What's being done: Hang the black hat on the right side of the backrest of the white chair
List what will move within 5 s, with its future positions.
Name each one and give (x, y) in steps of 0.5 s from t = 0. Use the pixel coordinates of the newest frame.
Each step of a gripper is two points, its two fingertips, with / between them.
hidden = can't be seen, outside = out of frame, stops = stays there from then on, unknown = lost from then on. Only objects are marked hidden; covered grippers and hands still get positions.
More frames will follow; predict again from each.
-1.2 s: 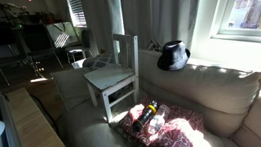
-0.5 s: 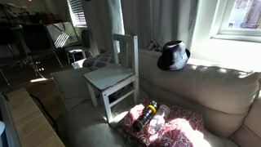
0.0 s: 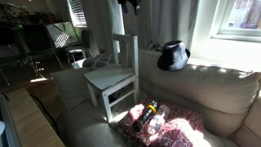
gripper: (137, 15)/(127, 13) (145, 29)/(135, 26) (149, 27)/(139, 25) (161, 32)/(150, 32) (164, 43)/(152, 44) (163, 46)/(152, 46) (169, 41)/(158, 42) (174, 43)/(162, 44) (171, 48)/(163, 49) (171, 48)/(170, 48) (179, 40)/(178, 40)

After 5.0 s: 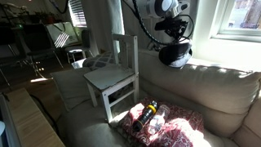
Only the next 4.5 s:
black hat: (176, 53) (174, 39) (158, 40) (138, 43) (135, 47) (131, 52) stops
gripper: (179, 40)/(178, 40) (179, 25)/(178, 25) (163, 27)/(162, 26) (144, 29)/(143, 29) (130, 33)/(128, 32) (131, 36)/(123, 34) (147, 33)/(130, 32) (158, 14)/(139, 15) (154, 4)/(133, 3) (153, 1)/outside

